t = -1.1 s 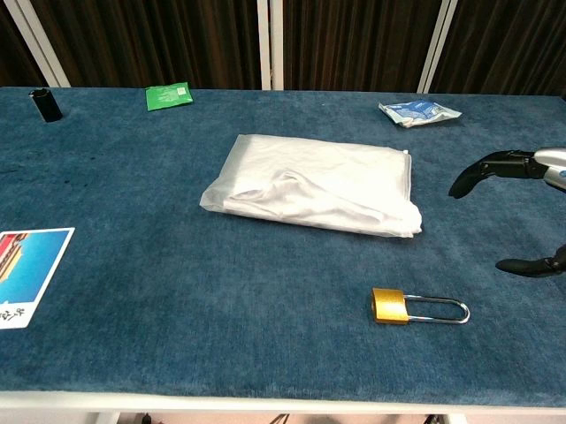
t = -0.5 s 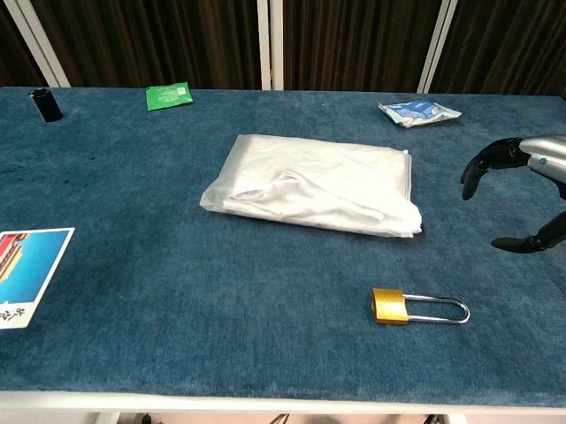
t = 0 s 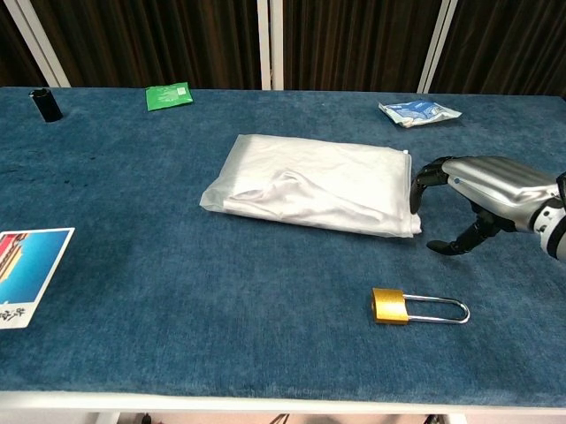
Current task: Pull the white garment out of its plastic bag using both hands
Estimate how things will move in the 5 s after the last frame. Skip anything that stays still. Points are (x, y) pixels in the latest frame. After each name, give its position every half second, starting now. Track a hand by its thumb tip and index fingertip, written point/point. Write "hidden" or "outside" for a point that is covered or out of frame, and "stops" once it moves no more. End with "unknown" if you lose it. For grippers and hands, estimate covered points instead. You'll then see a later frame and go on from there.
translucent plastic bag: (315, 185) (315, 185) (315, 185) (319, 187) (319, 188) (317, 188) (315, 188) (316, 187) (315, 186) (308, 185) (280, 180)
left robot hand: outside outside outside outside (67, 186)/(92, 129) (154, 211)/(176, 165) (202, 212)/(219, 173) (219, 201)/(227, 175) (216, 190)/(220, 178) (203, 188)/(203, 181) (173, 180)/(174, 173)
right robot hand: (429, 245)/(414, 211) (415, 228)/(405, 205) (416, 219)/(409, 209) (423, 216)/(417, 210) (421, 224)/(415, 217) (413, 223)/(407, 216) (409, 223)/(403, 215) (409, 223)/(402, 215) (406, 224)/(399, 216) (407, 220)/(400, 213) (421, 201)/(415, 195)

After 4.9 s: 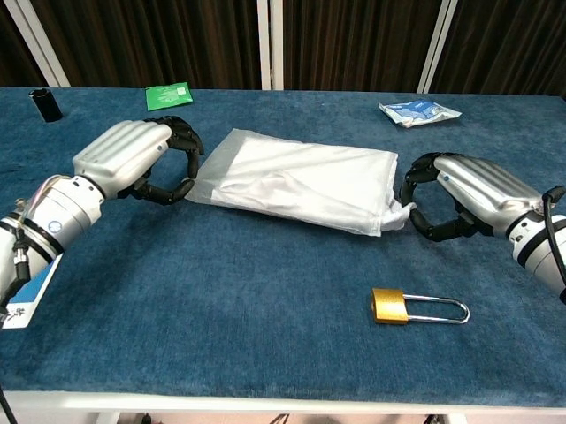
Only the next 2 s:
white garment: (311, 184) (336, 180) (404, 186) (442, 186) (443, 202)
translucent plastic bag: (299, 182) (229, 175) (176, 174) (153, 174) (156, 176)
left robot hand: (191, 183)/(192, 176) (124, 173)/(124, 166) (57, 164)/(57, 157) (34, 170)/(39, 142) (41, 186)/(56, 117)
right robot hand: (412, 211)/(406, 205) (447, 174)/(439, 169) (515, 124)/(507, 119) (552, 105)/(544, 98) outside

